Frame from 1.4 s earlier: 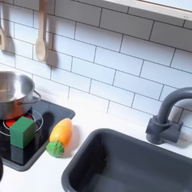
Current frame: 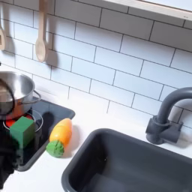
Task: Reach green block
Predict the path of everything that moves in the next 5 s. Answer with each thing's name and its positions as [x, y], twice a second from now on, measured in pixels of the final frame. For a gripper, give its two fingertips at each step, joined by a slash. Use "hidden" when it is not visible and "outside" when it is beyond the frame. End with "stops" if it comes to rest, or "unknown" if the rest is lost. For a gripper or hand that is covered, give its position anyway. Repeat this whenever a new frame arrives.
black robot gripper: [0, 178]/[0, 189] [0, 144]/[6, 154] [0, 124]/[11, 133] [0, 114]/[19, 123] [0, 113]/[24, 122] [1, 117]/[31, 126] [3, 121]/[34, 130] [4, 123]/[34, 133] [6, 130]/[37, 139] [7, 135]/[38, 144] [7, 138]/[38, 147]

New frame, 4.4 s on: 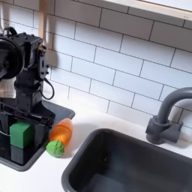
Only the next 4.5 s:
black robot gripper: [6, 133]/[38, 143] [7, 138]/[38, 147] stops

